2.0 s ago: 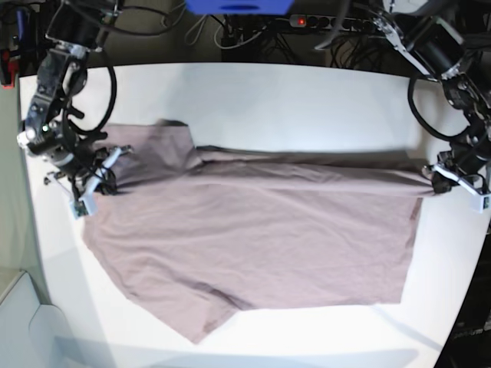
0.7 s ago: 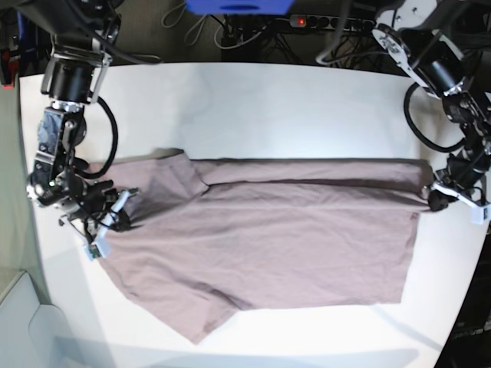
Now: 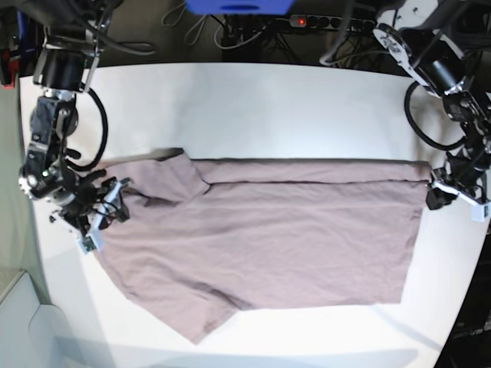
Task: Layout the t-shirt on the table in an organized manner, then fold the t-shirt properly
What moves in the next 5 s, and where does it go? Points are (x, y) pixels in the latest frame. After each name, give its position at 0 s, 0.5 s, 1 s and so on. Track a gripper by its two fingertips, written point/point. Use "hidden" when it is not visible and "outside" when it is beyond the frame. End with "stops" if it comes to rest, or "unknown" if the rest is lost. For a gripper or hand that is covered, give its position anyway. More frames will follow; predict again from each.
robot's left gripper: (438, 205)/(430, 207) (446, 173)/(420, 180) (438, 171)/(414, 181) (425, 172)/(424, 173) (425, 173)/(424, 173) (425, 172)/(424, 173) (425, 172)/(424, 173) (436, 169)/(435, 169) (435, 233)/(434, 233) (439, 225)/(438, 225) (453, 191)/(452, 192)
robot's right gripper: (128, 217)/(110, 224) (126, 188)/(107, 196) (121, 188)/(103, 195) (120, 189)/(102, 196) (107, 189)/(89, 195) (96, 179)/(78, 182) (89, 176)/(88, 176) (75, 177)/(74, 177) (88, 238)/(87, 239) (80, 217)/(79, 217) (67, 191)/(66, 192)

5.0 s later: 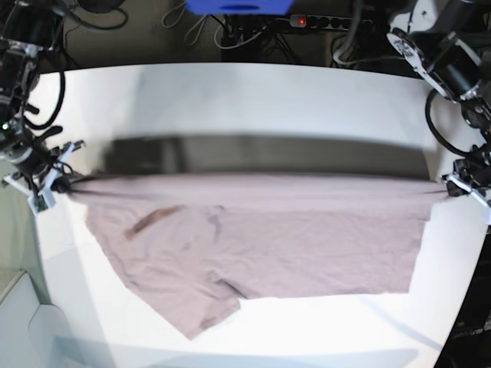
mauve t-shirt: (245, 238) (243, 197) (242, 173) (241, 166) stops
robot's left gripper: (453, 191)/(452, 192) (446, 141)/(444, 141) (440, 103)/(438, 103) (448, 103)/(431, 103) (473, 114)/(453, 117) outside/(471, 166) (484, 165)/(463, 168) (484, 166)/(463, 168) (484, 166)/(463, 169) (484, 167)/(463, 169) (456, 225)/(436, 226)
robot's right gripper: (67, 191)/(66, 192) (60, 131)/(59, 131) (63, 101)/(62, 102) (68, 95)/(55, 100) (42, 107)/(24, 112) (64, 212)/(46, 219) (125, 243)/(108, 249) (127, 232)/(111, 237) (123, 236)/(106, 240) (115, 234)/(108, 235) (112, 233)/(111, 233)

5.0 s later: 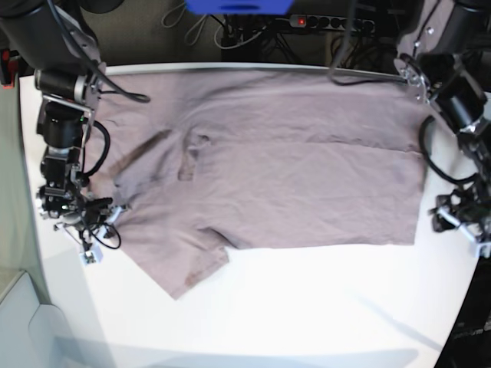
mauve t-shirt: (241, 165) (241, 165) (241, 165) (241, 165) (241, 165) (241, 165) (240, 162) (239, 159) (238, 154) (235, 138) (232, 127)
robot's left gripper: (456, 225)/(436, 226) (413, 234)/(394, 236) (418, 240)/(399, 241) (426, 224)/(408, 227) (421, 226)/(402, 229) (406, 227)/(402, 228) (404, 227)/(403, 227) (409, 232)/(408, 232) (404, 215)/(403, 215) (423, 202)/(423, 202) (417, 178)/(416, 178)
robot's right gripper: (112, 233)/(111, 233) (112, 233)/(111, 233) (112, 232)/(111, 232) (112, 231)/(111, 231) (111, 231)/(111, 231) (111, 231)/(111, 231) (105, 231)/(104, 231) (92, 228)/(91, 228) (87, 211)/(86, 211) (72, 186)/(71, 186) (73, 148)/(72, 149)

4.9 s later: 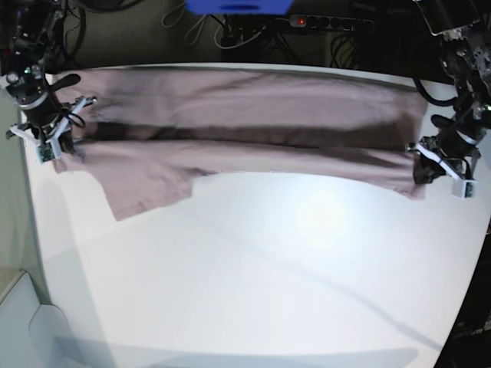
mauve t-shirt: (232, 127) (231, 124) (231, 120) (231, 117) (224, 114) (221, 113) (221, 113) (221, 113) (221, 112) (222, 111) (228, 108)
robot's left gripper: (418, 182)/(417, 182) (414, 150)/(413, 150) (433, 155)/(432, 154) (425, 134)/(424, 134) (411, 125)/(400, 122) (407, 127)/(396, 124) (407, 126)/(396, 123) (414, 124)/(403, 122) stops
robot's right gripper: (70, 151)/(69, 151) (74, 137)/(73, 138) (74, 137)/(73, 137) (76, 128)/(75, 128) (71, 124)/(69, 125) (56, 122)/(38, 130) (92, 171)/(75, 181) (111, 180)/(95, 189) (120, 184)/(119, 185) (84, 170)/(83, 171) (62, 124)/(61, 125)

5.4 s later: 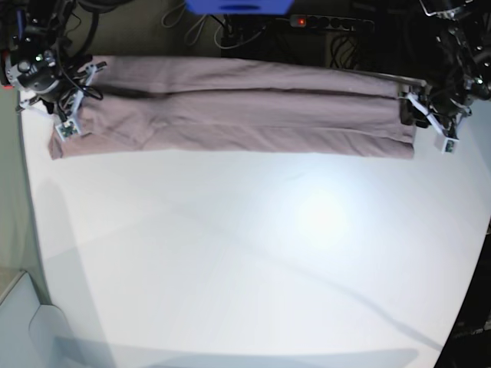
mauve t-shirt: (229, 108) (230, 108) (230, 108) (232, 111) (234, 113) (234, 124) (230, 132) (219, 131) (209, 130) (202, 130) (202, 130)
robot's left gripper: (416, 124)/(403, 121) (437, 123)/(404, 117) (426, 127)/(393, 123) (408, 131)/(405, 131) (402, 130)/(399, 130) (430, 166)/(427, 165) (376, 164)/(373, 164) (269, 164)/(266, 164) (248, 151)/(244, 151) (234, 152)/(231, 152) (230, 150)/(226, 151)
robot's right gripper: (78, 106)/(77, 106) (88, 104)/(87, 104) (90, 105)/(89, 105) (90, 105)/(89, 105) (102, 114)/(101, 114) (106, 121)/(105, 121) (107, 128)/(106, 129) stops

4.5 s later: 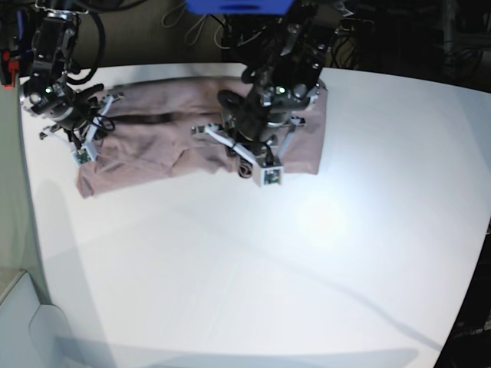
mauve t-shirt: (203, 130) (202, 130) (201, 130) (201, 130) (201, 130) (201, 130) (201, 130) (201, 130) (199, 129) (177, 123) (160, 118)
robot's left gripper: (234, 152)/(231, 152) (232, 150)/(229, 150) (219, 153)/(215, 153) (226, 167)/(206, 166) (291, 168)/(291, 168) (208, 103)/(208, 103) (284, 173)/(284, 173) (225, 107)/(225, 107) (254, 140)/(254, 139) (342, 159)/(321, 151) (378, 156)/(356, 153)
robot's right gripper: (107, 129)/(106, 129) (108, 129)/(107, 129) (107, 129)/(107, 129) (107, 129)/(106, 129) (107, 129)/(106, 129) (107, 129)/(106, 129) (107, 129)/(106, 129) (107, 129)/(106, 130) (105, 129)/(104, 130) (77, 117)/(63, 122) (46, 127)/(31, 131)

